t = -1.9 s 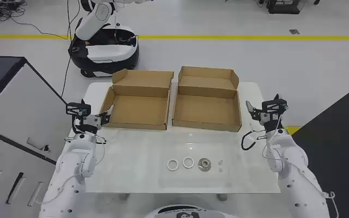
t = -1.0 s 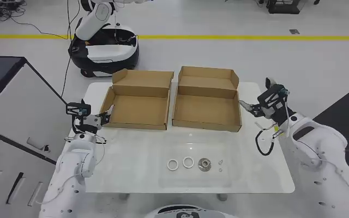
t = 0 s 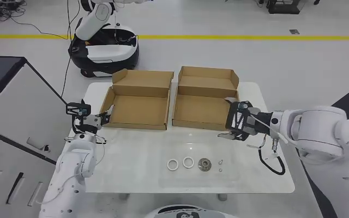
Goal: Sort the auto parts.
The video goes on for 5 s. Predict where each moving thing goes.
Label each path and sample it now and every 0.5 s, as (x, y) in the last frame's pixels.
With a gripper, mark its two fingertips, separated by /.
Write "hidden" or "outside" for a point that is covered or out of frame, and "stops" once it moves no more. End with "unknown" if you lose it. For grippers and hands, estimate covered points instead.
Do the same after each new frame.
robot's right gripper: (218, 140)/(227, 99) (221, 141)/(229, 100) (215, 159)/(217, 117) (223, 172)/(218, 133) (226, 176)/(219, 140) (226, 177)/(219, 141) (225, 175)/(219, 146) (222, 169)/(219, 152) (221, 167)/(218, 154) (221, 165)/(220, 154) (221, 161)/(221, 160)

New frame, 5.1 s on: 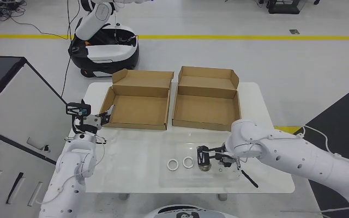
long silver bolt: (220, 162) (219, 158) (219, 157) (219, 155) (220, 146) (222, 140) (230, 129) (244, 122) (260, 117) (268, 113) (265, 108)
robot's right gripper: (221, 160)/(221, 160) (220, 155)/(220, 155) (221, 153)/(221, 153) (221, 153)/(221, 153) (224, 142)/(224, 142) (222, 141)/(222, 141) (226, 130)/(225, 130) (282, 104)/(281, 104) (275, 110)/(274, 110) (257, 114)/(255, 114) (253, 112)/(252, 112)

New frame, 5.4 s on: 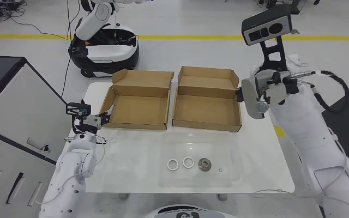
long silver bolt: (262, 105) (263, 104) (251, 110) (287, 101) (281, 99) (274, 98) (286, 97) (291, 98) (273, 90) (245, 76) (216, 63)
robot's right gripper: (257, 105)/(256, 105) (293, 96)/(291, 97) (244, 111)/(243, 111) (290, 100)/(288, 100) (269, 101)/(267, 101) (263, 102)/(262, 102) (283, 99)/(281, 100) (283, 99)/(281, 99) (232, 71)/(231, 72) (213, 68)/(213, 69) (207, 54)/(208, 54)

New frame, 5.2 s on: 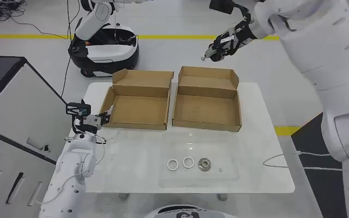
long silver bolt: (204, 58) hidden hidden hidden hidden hidden (216, 111) stops
robot's right gripper: (208, 57)/(208, 57) (216, 76)/(216, 75) (224, 93)/(224, 93) (221, 105)/(222, 105) (222, 112)/(222, 112) (222, 112)/(223, 112) (215, 112)/(231, 111) (208, 100)/(237, 96) (206, 103)/(232, 91) (207, 126)/(227, 101) (210, 144)/(226, 113)

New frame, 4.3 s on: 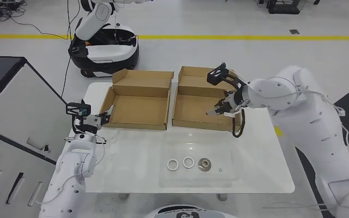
robot's right gripper: (206, 116)/(229, 96) (210, 138)/(227, 109) (210, 143)/(226, 113) (211, 158)/(219, 124) (220, 175)/(220, 138) (224, 176)/(223, 140) (222, 181)/(219, 145) (222, 179)/(220, 152) (221, 175)/(220, 158) (222, 176)/(221, 161) (223, 175)/(222, 162)

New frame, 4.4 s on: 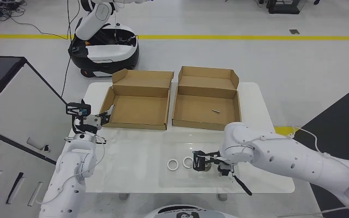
small silver fastener: (220, 170) (219, 168) (218, 166) (217, 163) (215, 149) (215, 138) (213, 134) (212, 131) (215, 127) (232, 120) (249, 113)
robot's right gripper: (221, 176)/(220, 160) (223, 175)/(222, 162) (221, 169)/(221, 168) (218, 162)/(218, 161) (217, 146)/(217, 146) (217, 137)/(217, 137) (215, 133)/(214, 132) (212, 134)/(212, 133) (218, 122)/(218, 122) (243, 118)/(242, 117) (253, 119)/(252, 119)

